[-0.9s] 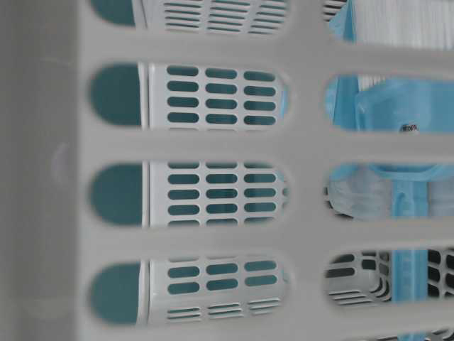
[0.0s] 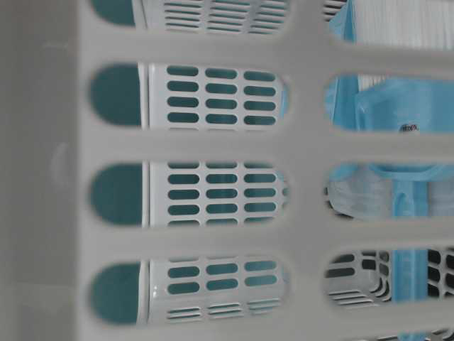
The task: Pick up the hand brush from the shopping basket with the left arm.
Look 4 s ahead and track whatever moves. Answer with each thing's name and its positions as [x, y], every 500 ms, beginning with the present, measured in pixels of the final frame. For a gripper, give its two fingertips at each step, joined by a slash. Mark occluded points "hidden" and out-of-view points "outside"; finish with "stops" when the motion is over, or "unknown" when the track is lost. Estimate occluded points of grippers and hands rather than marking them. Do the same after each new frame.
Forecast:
blue hand brush: [406, 132] [406, 132] [406, 132] [406, 132] [406, 132] [406, 132] [406, 132] [407, 129] [315, 122]
black robot gripper: outside [150, 224]/[157, 256] [248, 223]/[261, 260] [369, 239]/[394, 275] [382, 268]/[444, 273] [379, 275]/[449, 273] [391, 275]/[430, 274] [390, 274]/[428, 273] [247, 278]/[307, 281]

